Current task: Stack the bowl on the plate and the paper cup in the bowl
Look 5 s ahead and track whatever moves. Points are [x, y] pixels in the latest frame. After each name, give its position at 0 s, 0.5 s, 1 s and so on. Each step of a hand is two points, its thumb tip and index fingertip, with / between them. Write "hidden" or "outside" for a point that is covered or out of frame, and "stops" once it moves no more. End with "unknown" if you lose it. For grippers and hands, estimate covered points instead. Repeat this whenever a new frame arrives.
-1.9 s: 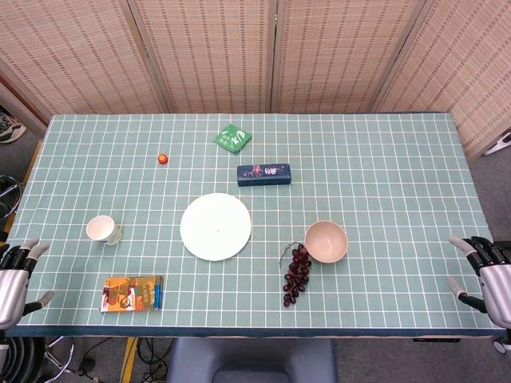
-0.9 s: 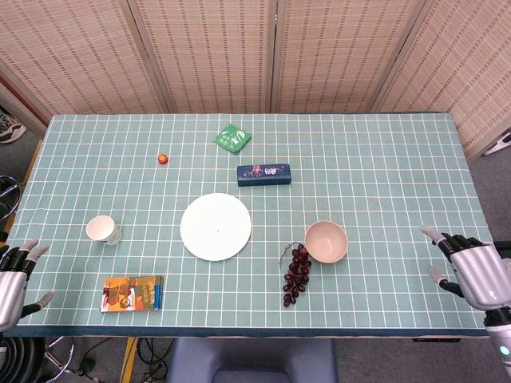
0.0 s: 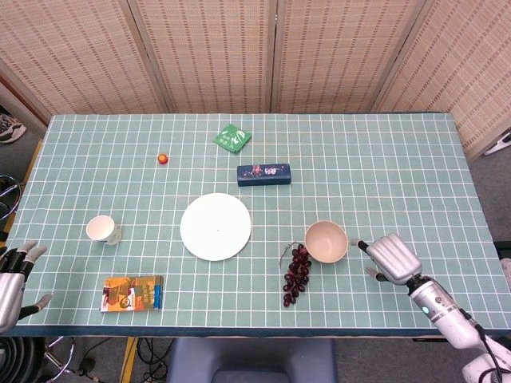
beige bowl: [326, 242] [327, 241] [332, 237] [335, 224] [294, 213] [250, 215] [228, 222] [222, 221] stops
left robot hand: [50, 296]/[46, 248] [48, 298]/[44, 251] [47, 299]/[43, 251] [46, 299]/[41, 252] [45, 300]/[39, 252] [42, 301]/[36, 253] [37, 304]/[31, 256] [35, 305]/[28, 257] [36, 304]/[30, 255] [46, 294]/[42, 245] [72, 275]/[73, 224]
right robot hand: [367, 270]/[351, 242] [350, 266]/[335, 243] [346, 260]/[335, 243] [337, 248]/[328, 232] [299, 238]/[287, 222] [257, 240]/[244, 224] [233, 246]/[220, 230] [227, 244]/[215, 229] [230, 236]/[208, 213] [267, 218]/[242, 189] [354, 222]/[339, 186]

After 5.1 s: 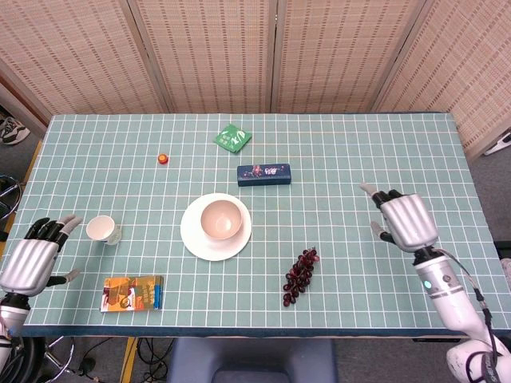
white paper cup: [104, 230] [104, 230] [104, 230] [104, 230] [103, 229] [106, 225] [146, 213] [196, 212] [216, 215] [219, 217] [222, 216]
left robot hand: [78, 271]/[81, 219] [97, 268]/[101, 212] [108, 260]/[122, 207] [112, 252]/[126, 205] [115, 242]/[124, 207] [120, 234]/[128, 206] [163, 221]/[172, 195] [212, 221]/[223, 196] [230, 223]/[241, 198] [227, 224]/[239, 193] [207, 222]/[219, 178]
right robot hand: [373, 223]/[362, 186] [456, 249]/[458, 207] [464, 253]/[469, 209] [467, 256]/[474, 213] [470, 258]/[479, 215] [470, 259]/[480, 215] [469, 259]/[477, 214] [473, 261]/[481, 218] [477, 263]/[486, 220] [481, 264]/[489, 221] [483, 263]/[491, 221]

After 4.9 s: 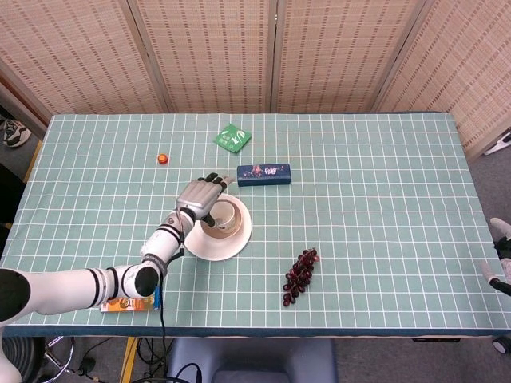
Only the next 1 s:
left robot hand: [219, 223]/[232, 180] [161, 218]/[165, 172] [107, 233]/[103, 185]
right robot hand: [483, 263]/[492, 220] [481, 267]/[487, 223] [473, 273]/[478, 232]

